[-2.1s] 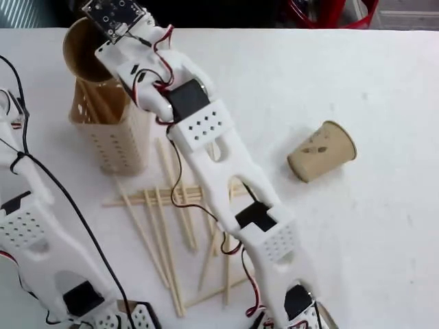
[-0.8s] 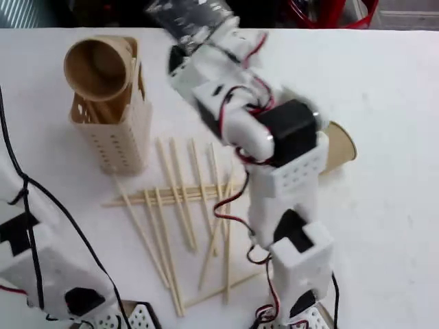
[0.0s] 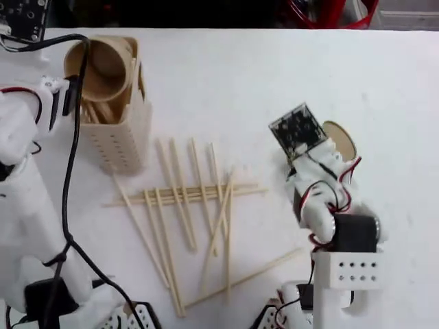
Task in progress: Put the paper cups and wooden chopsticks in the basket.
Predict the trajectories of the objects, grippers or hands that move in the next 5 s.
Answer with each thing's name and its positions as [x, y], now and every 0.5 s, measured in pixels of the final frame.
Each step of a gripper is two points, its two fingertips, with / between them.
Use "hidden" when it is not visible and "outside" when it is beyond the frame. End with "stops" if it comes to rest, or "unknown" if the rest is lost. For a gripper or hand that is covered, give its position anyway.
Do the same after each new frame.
brown paper cup: [99, 67] [101, 67] [104, 63] [107, 59] stops
brown paper cup: [323, 151] [323, 151] [323, 151] [323, 151] [322, 151] [321, 151] [316, 154] [332, 140] [326, 139] [327, 136] [329, 133]
left gripper: [75, 82]/[45, 79] [84, 67]/[58, 65] [86, 62]/[61, 61] [88, 57]/[64, 57] [86, 70]/[61, 69] [80, 95]/[55, 93] [80, 95]/[55, 93] [80, 95]/[55, 93] [41, 100]/[17, 100] [39, 107]/[15, 106] [43, 111]/[19, 110]
right gripper: [291, 168]/[316, 155] [283, 207]/[305, 195] [296, 200]/[320, 192] [310, 193]/[336, 188] [321, 168]/[345, 168] [329, 130]/[352, 137] [329, 132]/[340, 138] [336, 122]/[346, 126] [325, 128]/[338, 130] [333, 130]/[346, 132] [342, 129]/[353, 132]

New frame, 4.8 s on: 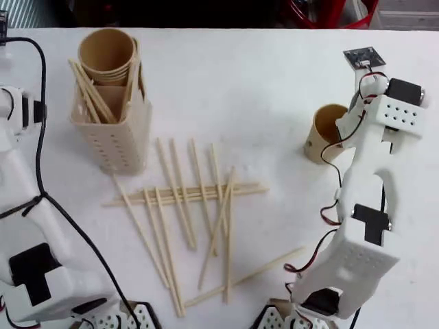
brown paper cup: [329, 134] [329, 133] [329, 132] [329, 130] [300, 106] [213, 65] [122, 50] [110, 56] [106, 51] stops
left gripper: [43, 111]/[19, 110] [43, 111]/[19, 110] [44, 112]/[20, 110] [44, 112]/[20, 110] [44, 112]/[20, 110] outside outside outside outside [12, 125]/[0, 125] [47, 171]/[21, 168]
right gripper: [341, 130]/[353, 133] [343, 127]/[354, 129] [345, 123]/[356, 126] [345, 121]/[355, 123] [315, 102]/[325, 102] [230, 66]/[241, 61] [139, 50]/[150, 43] [123, 55]/[134, 47] [112, 19]/[134, 15] [182, 74]/[209, 60] [220, 167]/[242, 156]

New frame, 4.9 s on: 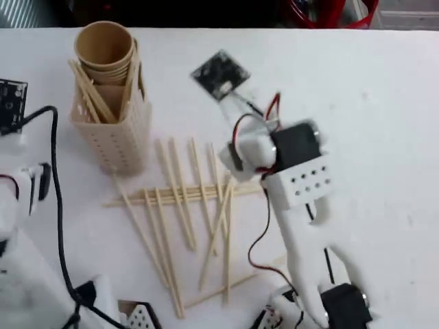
wooden chopstick: [221, 200] [221, 200] [221, 200] [220, 202] [220, 205] [218, 205] [217, 203] [214, 200] [214, 188] [215, 174] [210, 143]
wooden chopstick: [217, 228] [217, 228] [217, 228] [224, 228] [230, 228] [232, 229] [231, 231] [231, 232] [243, 230] [250, 230] [251, 230]
wooden chopstick: [184, 195] [184, 195] [184, 195] [190, 194] [195, 194] [195, 195] [192, 199] [190, 202] stops
wooden chopstick: [176, 194] [176, 194] [176, 194] [174, 197] [172, 201] stops
wooden chopstick: [204, 197] [204, 197] [204, 197] [206, 199] [207, 201] [207, 202] [206, 202] [205, 201] [211, 198] [216, 197] [216, 197]
wooden chopstick: [229, 243] [229, 243] [229, 243] [233, 243] [236, 244] [236, 245] [233, 246] [233, 246] [248, 244] [259, 243] [260, 243]
right gripper: [230, 161]/[252, 151] [182, 192]/[202, 178] [191, 209]/[214, 195] [189, 200]/[209, 189] [187, 191]/[205, 182] [188, 189]/[206, 181] [190, 192]/[210, 184] [196, 194]/[211, 188] [205, 183]/[214, 178] [203, 160]/[212, 157] [194, 118]/[203, 114]

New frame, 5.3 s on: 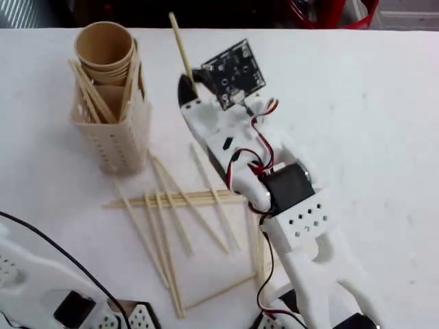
wooden chopstick: [200, 99] [118, 65] [104, 61] [96, 91] [98, 109] stops
wooden chopstick: [252, 230] [235, 234] [235, 234] [235, 234] [235, 234] [236, 225] [232, 210] [227, 191] [237, 167] [252, 154] [226, 158]
wooden chopstick: [171, 202] [171, 202] [171, 202] [171, 202] [171, 202] [171, 202] [168, 187] [164, 172] [159, 174] stops
wooden chopstick: [216, 197] [216, 197] [216, 197] [216, 197] [216, 197] [216, 197] [208, 194] [200, 194] [198, 204] stops
wooden chopstick: [207, 201] [207, 201] [207, 201] [207, 201] [207, 201] [207, 201] [207, 186] [209, 166] [217, 144] [219, 153] [219, 165]
wooden chopstick: [193, 195] [193, 195] [193, 195] [193, 195] [193, 195] [193, 195] [195, 184] [197, 175] [199, 178] stops
wooden chopstick: [163, 202] [163, 202] [163, 202] [163, 202] [163, 202] [163, 202] [167, 188] [171, 177] [173, 184] stops
right gripper: [187, 77]/[196, 72] [95, 27]/[107, 25] [89, 44]/[101, 41] [99, 71]/[117, 62] [191, 159]/[210, 151] [214, 209]/[229, 201] [215, 204]/[226, 197] [217, 184]/[225, 178] [222, 148]/[231, 143] [240, 140]/[249, 136] [213, 161]/[221, 153]

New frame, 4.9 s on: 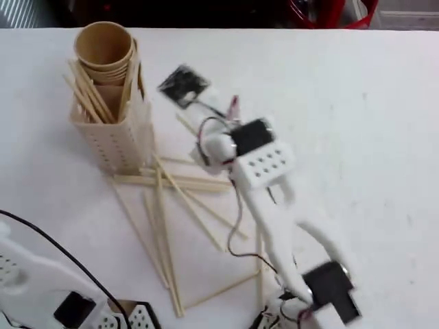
wooden chopstick: [226, 158] [225, 161] [225, 161] [225, 158] [229, 155] [211, 135] [150, 99] [89, 63] [91, 99] [95, 112] [95, 113]
wooden chopstick: [218, 165] [221, 165] [223, 165] [224, 164] [226, 163] stops
right gripper: [214, 159]/[222, 152] [210, 167]/[217, 155] [210, 171]/[218, 155] [216, 168]/[223, 153] [223, 159]/[228, 150] [203, 135]/[209, 128] [139, 95]/[147, 89] [75, 56]/[84, 49] [73, 74]/[88, 61] [169, 167]/[185, 153] [196, 211]/[212, 195]

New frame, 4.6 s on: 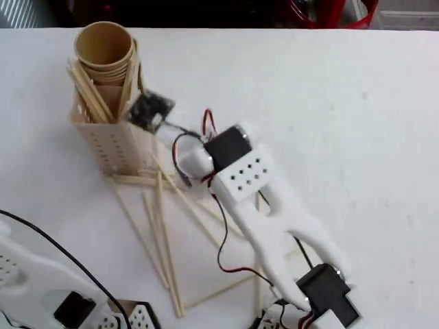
wooden chopstick: [188, 202] [188, 202] [188, 202] [193, 201] [202, 195] [225, 171] [228, 163] [219, 167] [221, 161] [222, 160] [228, 157]
wooden chopstick: [198, 204] hidden hidden [201, 203] [210, 203] [219, 205] stops
wooden chopstick: [228, 162] [228, 162] [228, 162] [228, 162] [228, 162] [228, 162] [228, 162] [230, 160] [235, 155] [234, 155] [230, 155]
wooden chopstick: [199, 178] [199, 178] [199, 178] [199, 178] [187, 176] [178, 173] stops
right gripper: [192, 188]/[209, 175] [197, 216]/[212, 200] [202, 237]/[217, 219] [208, 222]/[217, 212] [214, 210]/[221, 203] [234, 184]/[240, 177] [238, 173]/[245, 166] [233, 175]/[241, 164] [235, 172]/[245, 154] [228, 167]/[237, 151] [231, 162]/[236, 154]

